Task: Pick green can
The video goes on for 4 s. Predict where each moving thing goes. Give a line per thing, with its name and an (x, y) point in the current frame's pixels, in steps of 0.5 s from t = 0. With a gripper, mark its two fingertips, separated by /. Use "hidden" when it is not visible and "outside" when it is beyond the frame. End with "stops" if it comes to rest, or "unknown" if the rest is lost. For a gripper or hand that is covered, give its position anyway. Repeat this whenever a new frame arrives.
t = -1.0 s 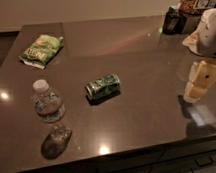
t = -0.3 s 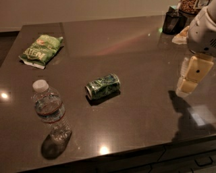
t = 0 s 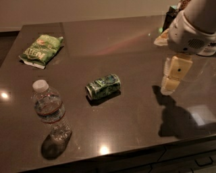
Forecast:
green can: (103, 87) (103, 87) (103, 87) (103, 87) (103, 87) (103, 87) (102, 86) (103, 80) (104, 73)
robot gripper: (165, 93)/(156, 43) (146, 94)/(133, 49) (130, 96)/(115, 53) (123, 98)/(107, 58) (117, 101)/(100, 63) (112, 98)/(100, 73) (109, 93)/(102, 78) (110, 87)/(103, 72) (112, 81)/(103, 66)

